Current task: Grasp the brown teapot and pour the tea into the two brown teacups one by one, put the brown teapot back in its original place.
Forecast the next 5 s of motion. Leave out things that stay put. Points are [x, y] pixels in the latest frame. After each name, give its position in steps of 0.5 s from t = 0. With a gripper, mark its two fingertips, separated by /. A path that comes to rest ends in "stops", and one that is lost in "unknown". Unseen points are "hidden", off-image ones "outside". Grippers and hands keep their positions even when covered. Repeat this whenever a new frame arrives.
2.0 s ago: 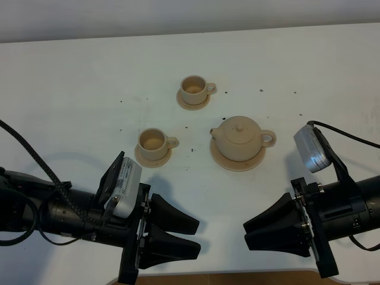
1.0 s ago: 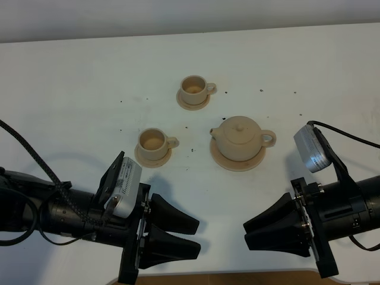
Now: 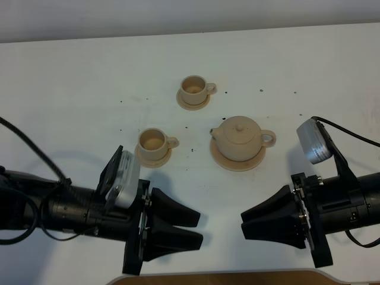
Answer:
left gripper: [199, 219]/[202, 240] [189, 176]/[196, 196] [159, 154]/[172, 174] outside outside outside outside outside outside outside outside
right gripper: [241, 216]/[243, 230] [234, 172]/[234, 184] [231, 134]/[230, 145] [240, 90]/[241, 100] [249, 45]/[251, 55] [250, 34]/[253, 43] [249, 33]/[252, 43] [248, 33]/[251, 42] [249, 26]/[252, 36] [251, 18]/[253, 27] outside

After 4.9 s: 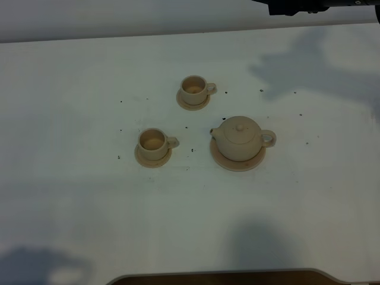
brown teapot: [240, 139] [240, 139] [240, 139] [240, 139] [240, 139] [240, 139] [240, 139] [240, 139] [240, 137] [239, 134] [237, 124]
right gripper: outside outside [283, 96]/[294, 109] [275, 125]/[286, 137] [261, 134]/[269, 147] [263, 135]/[271, 148] [264, 135]/[272, 147] [265, 136]/[270, 144] [264, 134]/[269, 140] [263, 130]/[268, 137] [260, 121]/[265, 128]

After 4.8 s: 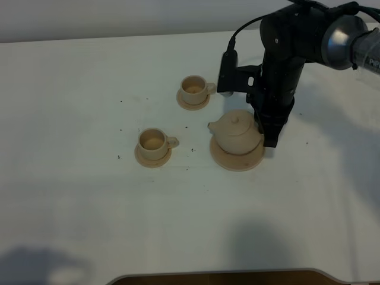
brown teapot: [239, 132] [233, 107] [228, 81] [227, 69] [228, 72] [225, 71] [225, 68] [224, 65] [223, 61] [222, 58] [221, 55]
right gripper: [262, 128]/[267, 135] [255, 106]/[260, 112] [249, 83]/[252, 90] [246, 70]/[250, 77] [247, 69]/[250, 76] [244, 65]/[248, 72] [245, 60]/[249, 67] [245, 55]/[249, 61] [244, 49]/[247, 55] [242, 44]/[246, 50] [239, 39]/[244, 45]

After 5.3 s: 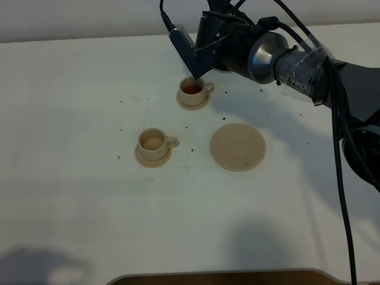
brown teapot: [220, 53] hidden hidden [219, 61] [218, 66] [213, 80] [208, 98] [202, 92] [181, 108] hidden hidden
right gripper: [238, 37]/[243, 42] [236, 36]/[241, 41] [235, 34]/[239, 40] [237, 42]/[242, 48] [238, 57]/[243, 63] [235, 77]/[237, 84] [236, 99]/[234, 106] [231, 92]/[229, 100] [207, 105]/[207, 114] [197, 115]/[200, 123] [197, 111]/[201, 118]

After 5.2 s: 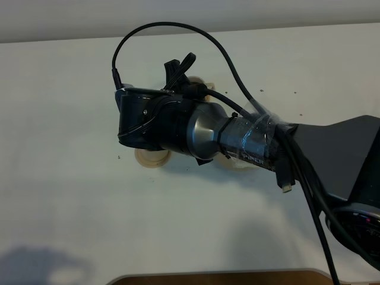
brown teapot: hidden [176, 119] [176, 118] [175, 116] [173, 115] [171, 114] [169, 113] [165, 111] [164, 109] stops
right gripper: [197, 108]/[202, 115] [196, 100]/[201, 107] [196, 95]/[201, 102] [195, 93]/[200, 99] [194, 91]/[199, 97] [191, 90]/[196, 96] [188, 88]/[194, 94] [180, 86]/[186, 91] [178, 82]/[185, 87] [174, 80]/[181, 84] [173, 79]/[180, 84]

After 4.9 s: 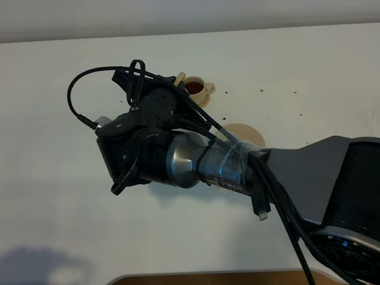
brown teapot: [161, 107] [161, 107] [160, 109] [163, 116] [159, 123] hidden [161, 163] [176, 160] [210, 137] [233, 132] [235, 135]
right gripper: [173, 80]/[180, 84] [172, 78]/[179, 83] [172, 82]/[179, 87] [182, 94]/[188, 99] [178, 109]/[182, 117] [177, 132]/[177, 140] [191, 163]/[188, 171] [205, 162]/[202, 170] [238, 143]/[234, 150] [260, 141]/[254, 147] [261, 144]/[256, 151]

